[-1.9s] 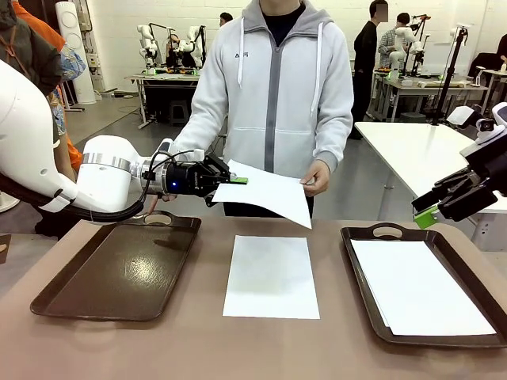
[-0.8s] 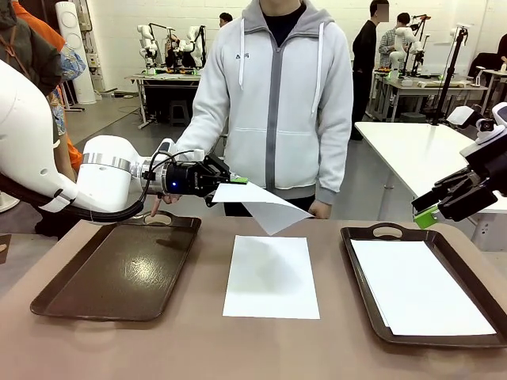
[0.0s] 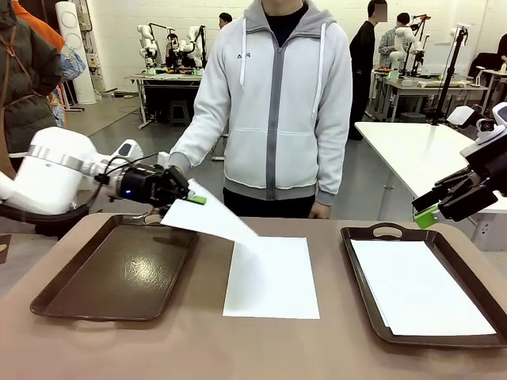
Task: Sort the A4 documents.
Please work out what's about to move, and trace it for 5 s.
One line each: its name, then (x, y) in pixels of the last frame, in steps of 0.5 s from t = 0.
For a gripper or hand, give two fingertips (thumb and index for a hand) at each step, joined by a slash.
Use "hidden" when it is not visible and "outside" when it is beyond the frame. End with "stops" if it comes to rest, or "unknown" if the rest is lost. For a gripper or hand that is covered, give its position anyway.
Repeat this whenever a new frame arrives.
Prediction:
white A4 sheet: (209, 216) (176, 237) (162, 242) (154, 255) (146, 256) (141, 258) (137, 261) (135, 262) stops
hand on the left: (169, 200)/(152, 215) (170, 199)/(154, 210) (170, 197)/(155, 206) (170, 197)/(154, 204) (170, 197)/(152, 207) (170, 197)/(151, 209) (169, 197)/(151, 209) (167, 197)/(149, 209) (168, 197)/(150, 209) (166, 198)/(149, 209) (168, 195)/(152, 206)
robot's left gripper: (208, 201)/(208, 202) (171, 220)/(170, 220) (152, 232)/(152, 232) (137, 247)/(137, 247) (126, 251)/(125, 251) (123, 253)/(123, 253) (116, 257)/(116, 257) (118, 255)/(110, 262) (119, 250)/(97, 264) (117, 242)/(90, 258) (117, 242)/(90, 257)

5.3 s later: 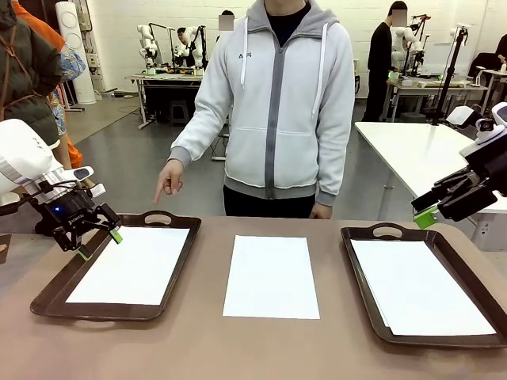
white A4 sheet: (271, 276) (271, 276) (271, 276) (271, 276) (271, 276) (271, 276) (271, 276) (271, 276) (270, 277) (266, 276) (256, 265)
hand on the left: (170, 193)/(154, 203) (217, 208)/(209, 211) (218, 209)/(211, 212) (220, 209)/(213, 213) (221, 210)/(215, 215) (223, 210)/(218, 215) (224, 205)/(217, 211) (222, 200)/(217, 214) (228, 212)/(228, 232) (229, 227)/(227, 237) (229, 220)/(223, 223)
hand on the right: (311, 215)/(317, 219) (311, 215)/(318, 219) (310, 215)/(316, 219) (308, 215)/(315, 219) (307, 215)/(313, 219) (303, 213)/(310, 218) (304, 209)/(310, 216) (310, 207)/(314, 221) (311, 217)/(311, 237) (296, 223)/(299, 236) (283, 219)/(291, 226)
robot's left gripper: (119, 242)/(91, 257) (119, 243)/(91, 258) (119, 243)/(91, 258) (119, 243)/(91, 258) (125, 222)/(97, 229) (113, 190)/(87, 191) (77, 182)/(62, 181) (87, 192)/(73, 186) stops

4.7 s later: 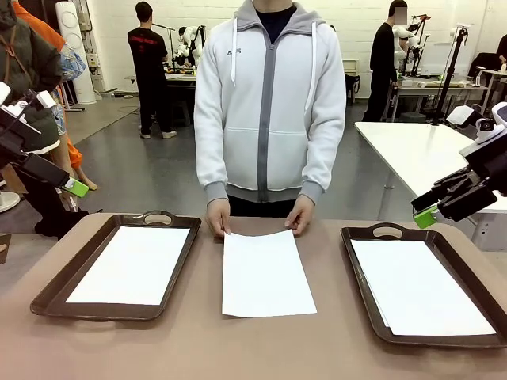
white A4 sheet: (265, 275) (250, 258) (238, 241) (242, 224) (246, 207) (243, 203) (238, 203) (238, 199) (241, 197) (244, 195) (247, 193)
hand on the left: (229, 233)/(224, 236) (229, 211)/(223, 214) (228, 193)/(221, 197) (226, 191)/(218, 195) (225, 190)/(215, 193) (222, 189)/(213, 192) (219, 189)/(210, 191) (222, 185)/(212, 188) (225, 183)/(216, 186) (228, 180)/(219, 184) (231, 179)/(222, 183)
hand on the right: (287, 224)/(294, 233) (281, 216)/(289, 221) (279, 208)/(286, 210) (291, 198)/(292, 202) (303, 188)/(298, 193) (326, 189)/(331, 198) (353, 193)/(371, 206) (371, 195)/(397, 211) (372, 195)/(396, 211) stops
robot's right gripper: (415, 208)/(417, 223) (415, 208)/(417, 223) (415, 208)/(417, 223) (415, 208)/(417, 223) (415, 208)/(417, 223) (415, 208)/(417, 223) (415, 208)/(417, 223) (415, 208)/(417, 223) (414, 211)/(415, 225) (393, 216)/(389, 213) (366, 218)/(358, 199)

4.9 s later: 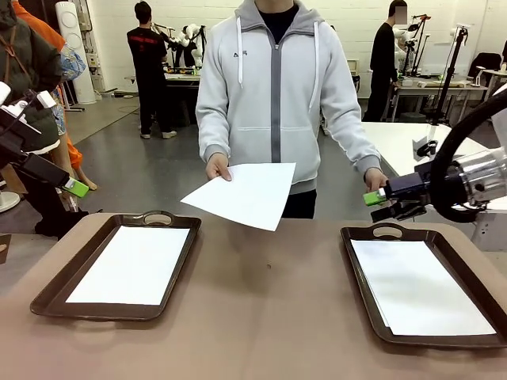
white A4 sheet: (246, 193) (250, 194) (254, 194) (259, 196) (262, 199) (261, 200) (262, 201) (263, 201) (263, 201) (263, 206) (264, 213)
hand on the left: (231, 179)/(221, 183) (233, 179)/(224, 183) (236, 180)/(226, 184) (238, 181)/(228, 185) (240, 183)/(230, 186) (239, 184)/(229, 187) (239, 184)/(229, 188) (240, 184)/(230, 188) (241, 184)/(231, 188) (239, 186)/(232, 192) (237, 190)/(234, 200)
robot's right gripper: (371, 218)/(363, 200) (348, 219)/(342, 194) (326, 222)/(322, 193) (308, 221)/(306, 190) (295, 217)/(294, 186) (288, 217)/(288, 185) (286, 210)/(286, 190) (284, 200)/(284, 195) stops

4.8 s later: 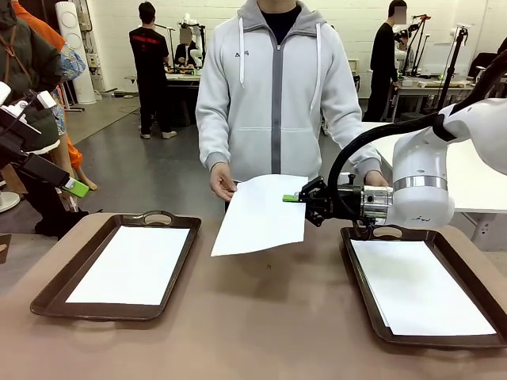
white A4 sheet: (263, 212) (266, 214) (269, 215) (271, 216) (291, 220) (333, 232) (363, 252) (391, 268) (412, 282) stops
hand on the left: (236, 189)/(233, 199) (239, 192)/(237, 202) (242, 195)/(240, 205) (234, 203)/(230, 211) (220, 212)/(213, 216) stops
robot's right gripper: (284, 199)/(284, 199) (284, 199)/(284, 199) (284, 199)/(284, 199) (284, 199)/(284, 199) (297, 201)/(297, 201) (349, 211)/(349, 211) (371, 226)/(371, 226) (401, 240)/(401, 240) (425, 270)/(425, 270) (425, 266)/(424, 266) (425, 265)/(425, 264)

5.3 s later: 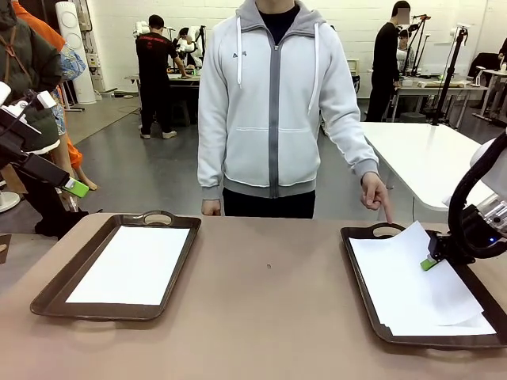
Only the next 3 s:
hand on the right: (369, 203)/(391, 223) (369, 202)/(391, 221) (331, 208)/(341, 219) (313, 212)/(317, 218) (312, 212)/(316, 217) (315, 212)/(320, 217) (318, 211)/(323, 216)
robot's right gripper: (425, 268)/(425, 267) (429, 270)/(419, 264) (445, 268)/(422, 256) (454, 264)/(426, 251) stops

